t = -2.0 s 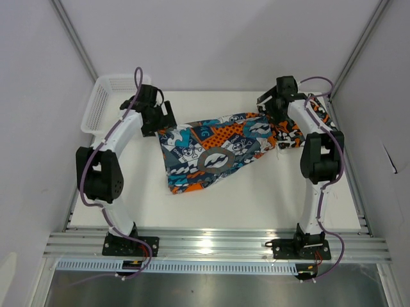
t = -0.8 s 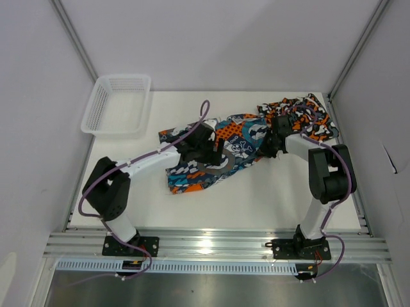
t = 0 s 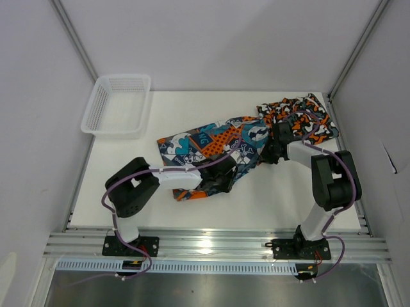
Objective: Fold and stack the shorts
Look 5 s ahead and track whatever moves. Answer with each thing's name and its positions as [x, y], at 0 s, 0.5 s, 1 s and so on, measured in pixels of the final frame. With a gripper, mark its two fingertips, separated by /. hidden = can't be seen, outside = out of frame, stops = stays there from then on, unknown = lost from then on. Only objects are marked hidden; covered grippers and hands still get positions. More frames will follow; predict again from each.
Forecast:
blue and orange patchwork shorts: [211, 154] [208, 159] [199, 165] [193, 169] [193, 169] [193, 170] [192, 170] [190, 171] [189, 171] [188, 170] [186, 169]
robot's left gripper: [227, 187]/[231, 188] [215, 193]/[219, 194] [181, 199]/[186, 200] [176, 189]/[195, 191] [207, 183]/[227, 190] [233, 179]/[251, 187] [238, 180]/[254, 189] [240, 179]/[256, 187] [246, 183]/[249, 185] [242, 183]/[244, 184] [240, 182]/[243, 183]
robot's right gripper: [258, 159]/[260, 160] [257, 147]/[265, 151] [254, 158]/[267, 165] [251, 159]/[263, 165] [248, 155]/[259, 159] [251, 157]/[251, 157] [254, 161]/[254, 161] [253, 166]/[253, 166] [252, 167]/[254, 168] [257, 169]/[262, 173] [255, 175]/[258, 178]

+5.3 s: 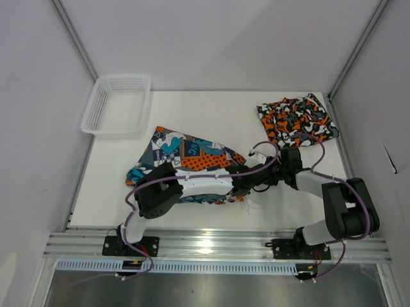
robot's left gripper: [240, 182]/[242, 183] [241, 187]/[243, 188] [241, 190]/[242, 191] [237, 186]/[239, 187] [234, 184]/[240, 189] [223, 163]/[236, 169] [222, 167]/[235, 172] [227, 163]/[242, 168] [228, 162]/[242, 165] [218, 155]/[236, 158] [206, 170]/[224, 174]
robot's right gripper: [252, 178]/[254, 179] [251, 173]/[251, 173] [250, 172]/[250, 172] [250, 172]/[250, 172] [250, 170]/[251, 171] [251, 162]/[260, 170] [248, 164]/[255, 172] [250, 166]/[255, 175] [249, 168]/[254, 176] [247, 166]/[253, 174] [242, 164]/[249, 171]

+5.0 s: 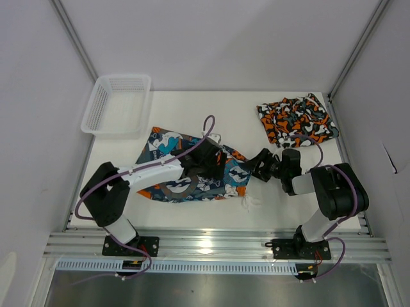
robot's left gripper: [206, 172]/[223, 176] [211, 181]/[227, 186] [210, 184]/[226, 191] [215, 181]/[231, 187] [214, 179]/[231, 184] [214, 179]/[231, 183] [215, 179]/[232, 183] [214, 181]/[231, 183] stops
robot's right gripper: [241, 165]/[248, 171] [243, 173]/[244, 174] [243, 168]/[244, 169] [237, 165]/[244, 171] [239, 167]/[247, 173] [237, 170]/[246, 178] [245, 185]/[256, 196] [241, 185]/[249, 198] [241, 179]/[248, 194] [238, 172]/[244, 186] [241, 181]/[248, 195]

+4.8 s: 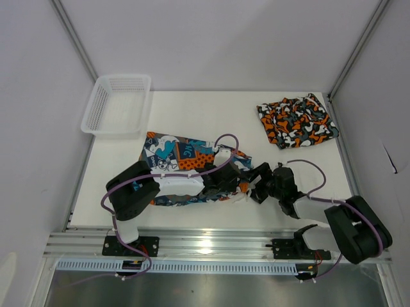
blue and orange patchwork shorts: [190, 169] [190, 170] [190, 171] [191, 173] [193, 176] stops
robot's left gripper: [215, 183]/[233, 185] [216, 184]/[233, 185] [215, 183]/[232, 184] [217, 184]/[235, 185] [223, 185]/[241, 187] [223, 185]/[241, 187] [218, 188]/[236, 191] [216, 190]/[234, 197] [215, 187]/[233, 194] [200, 188]/[218, 191] [201, 190]/[218, 193]
robot's right gripper: [238, 176]/[245, 190] [239, 181]/[246, 195] [234, 178]/[240, 193] [242, 174]/[245, 188] [247, 170]/[251, 184] [245, 173]/[247, 179] [249, 179]/[251, 182] [261, 186]/[265, 188] [252, 184]/[266, 195] [242, 193]/[252, 207] [238, 185]/[245, 200]

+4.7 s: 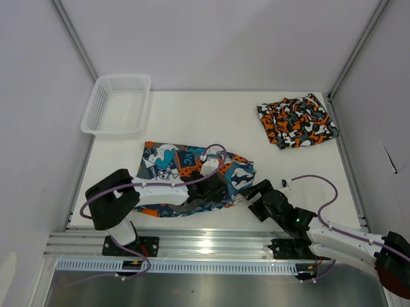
robot's left gripper: [200, 190]/[218, 193] [202, 189]/[219, 192] [202, 189]/[219, 192] [203, 189]/[220, 192] [203, 189]/[220, 191] [203, 188]/[221, 191] [214, 193]/[232, 203] [226, 190]/[242, 203] [233, 198]/[243, 207] [234, 195]/[234, 195] [235, 195]/[235, 195]
robot's right gripper: [240, 191]/[249, 205] [236, 183]/[242, 198] [236, 180]/[241, 195] [237, 176]/[239, 191] [248, 177]/[251, 187] [251, 187]/[251, 187] [249, 187]/[249, 187] [247, 189]/[247, 189] [246, 190]/[246, 190] [242, 186]/[252, 197] [240, 187]/[248, 200]

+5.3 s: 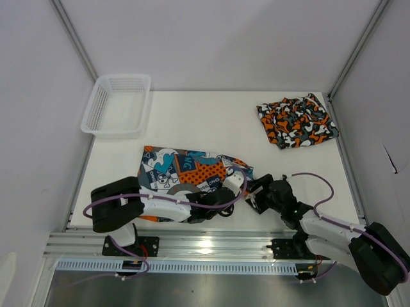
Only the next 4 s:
blue and orange patchwork shorts: [190, 183] [190, 183] [191, 184] [195, 184] [204, 182] [213, 176] [217, 172] stops
robot's left gripper: [235, 196]/[235, 196] [235, 196]/[235, 196] [233, 201]/[233, 201] [225, 199]/[239, 211] [210, 192]/[222, 197] [214, 181]/[222, 181] [210, 181]/[224, 182] [208, 183]/[210, 183] [222, 195]/[222, 195]
robot's right gripper: [241, 185]/[246, 199] [241, 183]/[244, 191] [244, 186]/[244, 186] [252, 184]/[252, 184] [262, 184]/[262, 184] [275, 174]/[275, 174] [276, 163]/[276, 163] [274, 159]/[274, 159] [272, 159]/[272, 159]

